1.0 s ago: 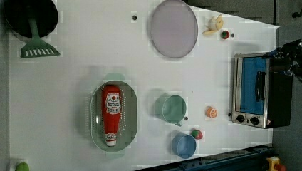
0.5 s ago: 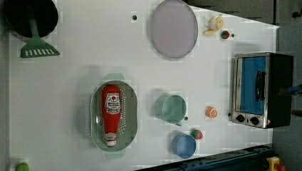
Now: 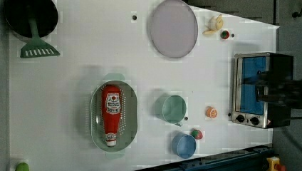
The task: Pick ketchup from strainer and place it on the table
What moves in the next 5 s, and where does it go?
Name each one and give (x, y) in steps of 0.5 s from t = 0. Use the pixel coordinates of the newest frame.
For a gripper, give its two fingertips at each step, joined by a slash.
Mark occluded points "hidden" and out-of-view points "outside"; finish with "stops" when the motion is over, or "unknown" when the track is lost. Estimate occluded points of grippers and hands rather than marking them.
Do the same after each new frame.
red ketchup bottle: (111, 112) (111, 112) (111, 112) (111, 112) (111, 112) (111, 109) (113, 120) (131, 126) (169, 103) (216, 77) (243, 76)
black robot gripper: (243, 81)/(259, 98) (167, 102)/(170, 104) (116, 113)/(118, 118) (109, 114)/(111, 117) (104, 111)/(108, 113) (103, 106)/(106, 107) (106, 114)/(110, 116) (122, 118)/(126, 120) (159, 95)/(164, 97) (208, 69)/(213, 70) (238, 67)/(242, 68)

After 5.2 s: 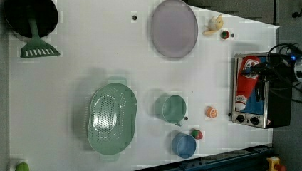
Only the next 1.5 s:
red ketchup bottle: (247, 80) (221, 85) (200, 93) (192, 97)
black robot gripper: (242, 72)/(246, 72) (216, 79)/(219, 80) (195, 86)/(199, 87) (194, 85)/(203, 89)

